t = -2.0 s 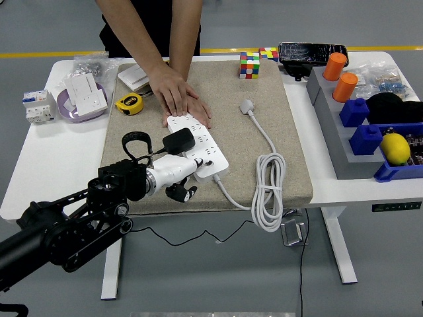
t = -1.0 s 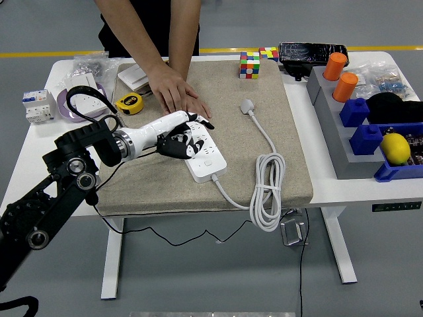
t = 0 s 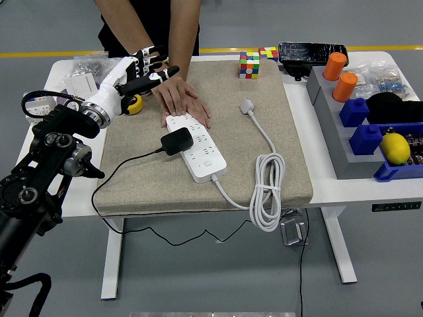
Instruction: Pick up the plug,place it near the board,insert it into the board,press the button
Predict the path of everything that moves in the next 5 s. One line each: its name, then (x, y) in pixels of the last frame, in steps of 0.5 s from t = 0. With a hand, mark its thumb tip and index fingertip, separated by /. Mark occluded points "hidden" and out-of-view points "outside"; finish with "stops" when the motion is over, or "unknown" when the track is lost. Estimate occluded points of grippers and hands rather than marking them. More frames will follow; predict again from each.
left robot hand: (178, 68)/(167, 57) (191, 126)/(186, 86) (180, 143)/(182, 105) (184, 150)/(184, 116) (187, 152)/(182, 123) (188, 152)/(180, 129) (189, 148)/(178, 130) (188, 146)/(177, 131) (182, 141)/(171, 128) (170, 133)/(157, 120) (183, 119)/(175, 114)

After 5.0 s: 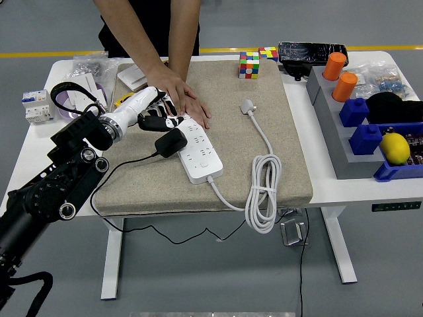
black power adapter plug: (171, 143) (171, 143) (171, 143) (172, 144) (173, 142) (171, 135) (151, 142) (142, 151) stops
left robot hand: (183, 119)/(175, 114) (197, 124)/(181, 105) (191, 147)/(178, 127) (185, 150)/(175, 131) (185, 150)/(175, 131) (183, 142)/(172, 122) (164, 148)/(152, 129) (155, 155)/(141, 137) (154, 142)/(138, 126) (76, 56)/(70, 49) (12, 31)/(22, 36)
human hand on the left: (197, 97)/(182, 115) (197, 97)/(182, 115) (197, 97)/(182, 115) (197, 97)/(182, 115) (197, 97)/(182, 115) (197, 97)/(182, 115) (196, 97)/(182, 115) (196, 97)/(182, 115) (196, 96)/(182, 115) (144, 31)/(136, 37) outside
human hand on the right: (163, 126)/(194, 128) (163, 126)/(194, 128) (163, 126)/(194, 128) (163, 126)/(194, 128) (163, 126)/(194, 128) (163, 126)/(194, 128) (163, 126)/(194, 128) (163, 126)/(194, 128) (163, 126)/(194, 128) (163, 126)/(194, 128) (160, 120)/(203, 129)

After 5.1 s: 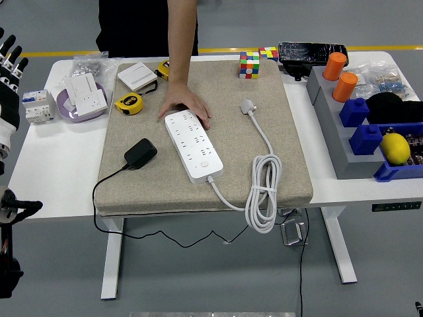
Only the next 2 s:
left robot hand: (1, 30)/(14, 37) (1, 65)/(9, 59) (7, 81)/(16, 83) (4, 87)/(18, 96) (28, 84)/(18, 81)
right robot hand: (420, 315)/(417, 303) (410, 316)/(414, 308) outside outside outside
human hand on the right: (159, 118)/(206, 129) (159, 34)/(167, 33) (134, 14)/(138, 17) (114, 4)/(116, 9) (119, 1)/(122, 5)

